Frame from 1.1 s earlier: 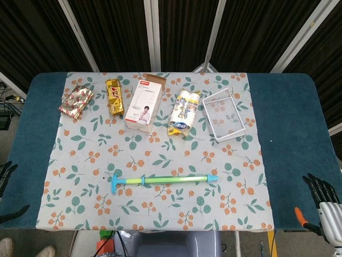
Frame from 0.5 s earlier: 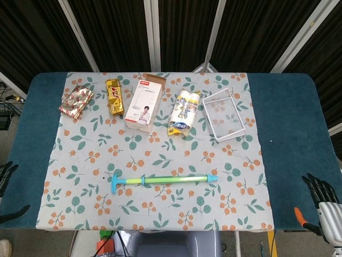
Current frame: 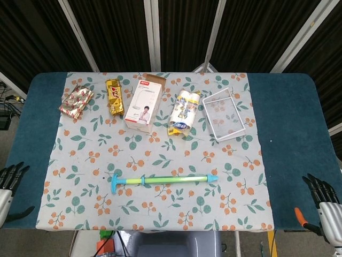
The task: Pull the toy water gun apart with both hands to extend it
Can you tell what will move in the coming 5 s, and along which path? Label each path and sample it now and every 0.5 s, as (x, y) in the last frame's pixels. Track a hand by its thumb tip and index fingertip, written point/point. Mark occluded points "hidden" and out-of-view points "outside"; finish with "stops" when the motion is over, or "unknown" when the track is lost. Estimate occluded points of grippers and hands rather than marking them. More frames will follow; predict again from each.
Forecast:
green and blue toy water gun: (164, 180) (164, 180) (164, 180) (164, 180) (164, 180) (164, 180) (157, 183) (158, 179) (165, 177) (169, 177) (169, 177)
left robot hand: (34, 207)/(29, 167) (69, 202)/(79, 168) (101, 190)/(108, 168) (115, 187)/(120, 171) (120, 187)/(123, 176) (120, 185)/(122, 178) (112, 182)/(113, 176) (114, 181)/(115, 175) (121, 179)/(122, 173) (126, 179)/(127, 173) (125, 180)/(126, 174)
right robot hand: (296, 208)/(302, 177) (296, 208)/(303, 177) (295, 208)/(302, 177) (294, 208)/(301, 176) (293, 207)/(300, 176) (293, 207)/(299, 176) (293, 207)/(299, 176) (269, 194)/(270, 163) (232, 187)/(228, 157) (210, 191)/(205, 163) (214, 185)/(211, 166)

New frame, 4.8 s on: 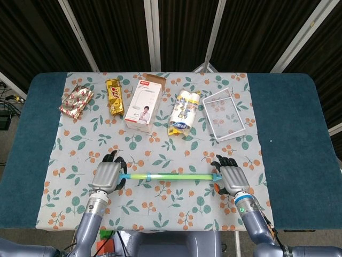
green and blue toy water gun: (169, 177) (168, 177) (167, 177) (168, 178) (169, 177) (170, 176) (167, 174) (165, 172) (165, 170) (166, 168) (166, 162)
left robot hand: (125, 179)/(126, 173) (125, 180)/(126, 174) (123, 179)/(125, 173) (123, 180)/(125, 174) (122, 181)/(123, 175) (114, 182)/(114, 175) (98, 180)/(99, 173) (88, 178)/(88, 171) (84, 177)/(85, 171) (83, 182)/(86, 161) (79, 184)/(81, 151)
right robot hand: (215, 184)/(211, 164) (214, 186)/(211, 170) (212, 185)/(210, 173) (212, 184)/(211, 175) (217, 181)/(215, 173) (226, 178)/(225, 169) (236, 176)/(235, 167) (242, 174)/(241, 165) (246, 173)/(245, 164) (250, 174)/(249, 154) (252, 174)/(254, 147)

